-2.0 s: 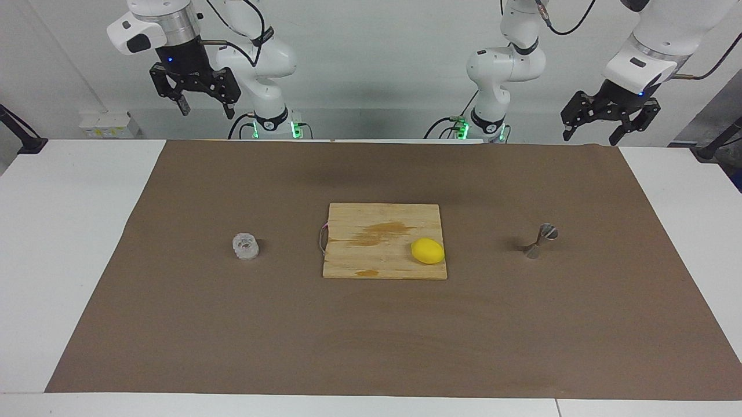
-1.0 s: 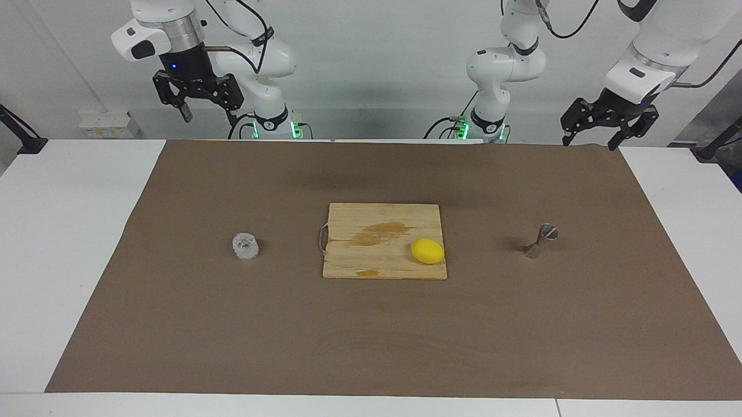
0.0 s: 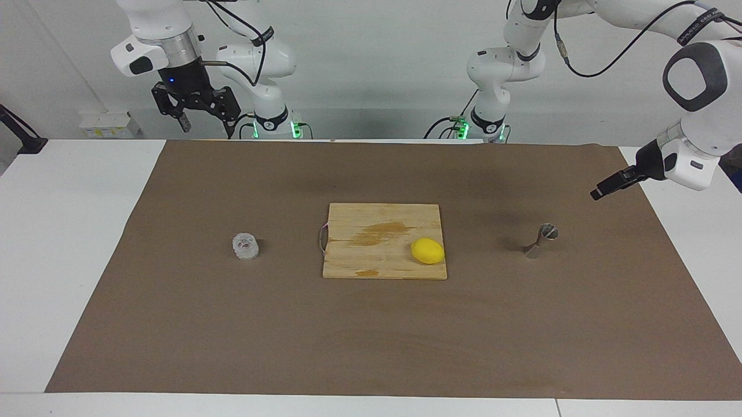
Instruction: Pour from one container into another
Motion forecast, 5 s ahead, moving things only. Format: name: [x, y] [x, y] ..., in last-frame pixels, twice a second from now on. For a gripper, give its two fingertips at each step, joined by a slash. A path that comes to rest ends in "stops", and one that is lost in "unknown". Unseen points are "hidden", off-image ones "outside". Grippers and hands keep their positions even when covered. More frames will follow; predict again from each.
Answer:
robot's left gripper: [596, 195]/[623, 185] [594, 217]/[610, 198] [600, 231]/[600, 205] [591, 240]/[585, 212] [584, 249]/[575, 221] [572, 250]/[564, 223] [564, 253]/[554, 226] [556, 255]/[545, 227] [553, 256]/[542, 228] stops
robot's right gripper: [190, 130]/[230, 133] [180, 136]/[221, 140] [179, 133]/[220, 137] [182, 130]/[223, 135] [187, 131]/[228, 134] [187, 132]/[229, 133] [184, 125]/[227, 126] [183, 121]/[226, 122] stops

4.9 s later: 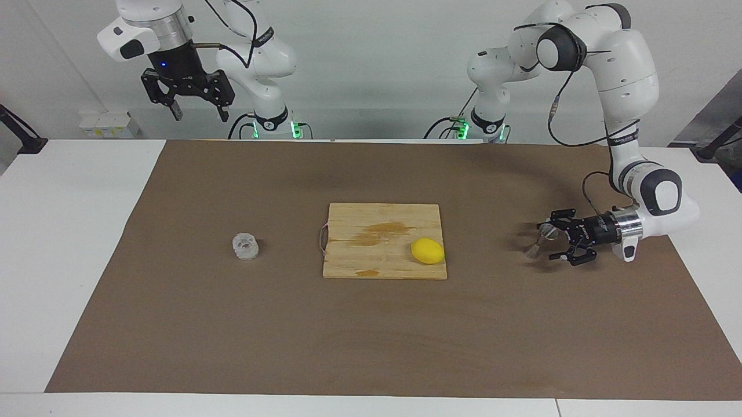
metal jigger: [540, 241] [540, 241] [540, 241] [540, 241] [540, 241] [541, 242] [541, 242] [536, 241] [523, 241] [503, 241] [475, 239]
robot's left gripper: [550, 257]/[538, 229] [549, 257]/[538, 230] [546, 254]/[537, 233] [544, 253]/[537, 235] [542, 251]/[536, 238] [539, 248]/[536, 240] [539, 248]/[536, 240] [535, 249]/[531, 241] [521, 248]/[518, 241] [502, 248]/[500, 241] [472, 248]/[469, 242]
robot's right gripper: [182, 118]/[224, 119] [177, 118]/[220, 120] [170, 130]/[212, 132] [171, 138]/[213, 141] [172, 139]/[214, 141] [172, 139]/[215, 141] [172, 140]/[214, 142] [175, 141]/[216, 143] stops

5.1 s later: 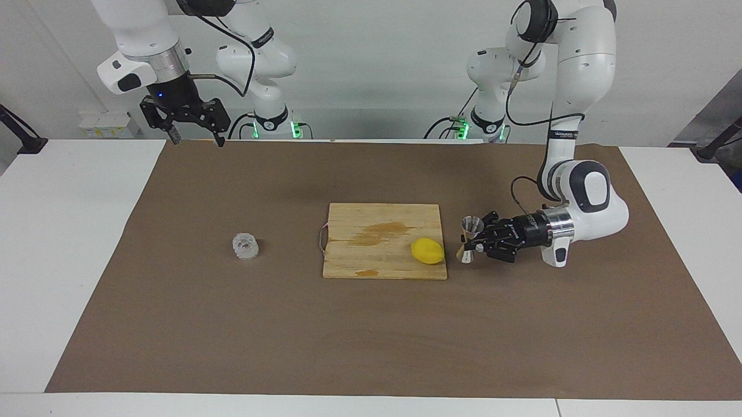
metal jigger: [470, 239] [436, 232] [409, 225] [398, 221] [392, 219] stops
robot's left gripper: [467, 248]/[464, 241] [431, 241]/[428, 234] [406, 235]/[403, 228] [394, 229]/[391, 223] [391, 229]/[388, 223] [385, 227]/[383, 221] [385, 228]/[383, 222] [386, 229]/[382, 222] [386, 230]/[382, 221] [387, 231]/[381, 220] [395, 236]/[383, 213]

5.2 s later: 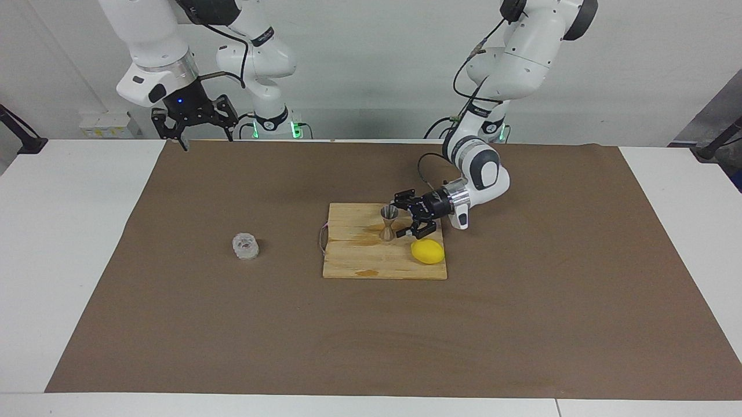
robot's left gripper: [397, 236]/[384, 214] [403, 236]/[389, 214] [413, 237]/[399, 217] [427, 232]/[418, 212] [473, 220]/[467, 200] [523, 213]/[522, 194] [559, 220]/[564, 201] [588, 213]/[601, 201] [603, 202]/[630, 198] [569, 189]/[609, 187] [554, 183]/[593, 183]
robot's right gripper: [188, 148]/[229, 139] [193, 153]/[230, 137] [185, 173]/[220, 154] [203, 191]/[229, 167] [209, 218]/[227, 191] [213, 234]/[228, 205] [222, 246]/[234, 218] [230, 256]/[240, 228] [237, 260]/[247, 231] [241, 263]/[251, 235] [247, 263]/[256, 236]

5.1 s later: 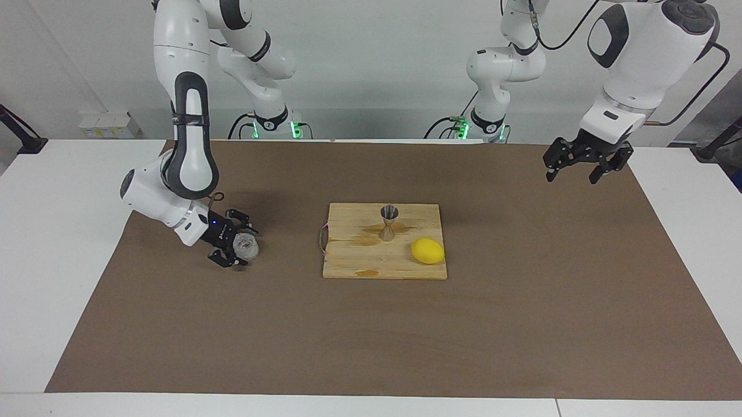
small clear glass: [245, 246] [245, 246] [246, 246] [255, 242] [271, 233] [296, 221] [320, 208] [339, 201] [355, 200] [367, 202] [374, 203]
robot's left gripper: [552, 178]/[592, 180] [559, 163]/[601, 166] stops
robot's right gripper: [247, 263]/[256, 236] [248, 262]/[257, 238] [250, 260]/[257, 243] [259, 258]/[265, 241] [274, 249]/[282, 231] [300, 237]/[308, 219] [321, 224]/[328, 206] [337, 219]/[344, 201] [353, 217]/[359, 200] [360, 220]/[365, 204] [368, 221]/[372, 205]

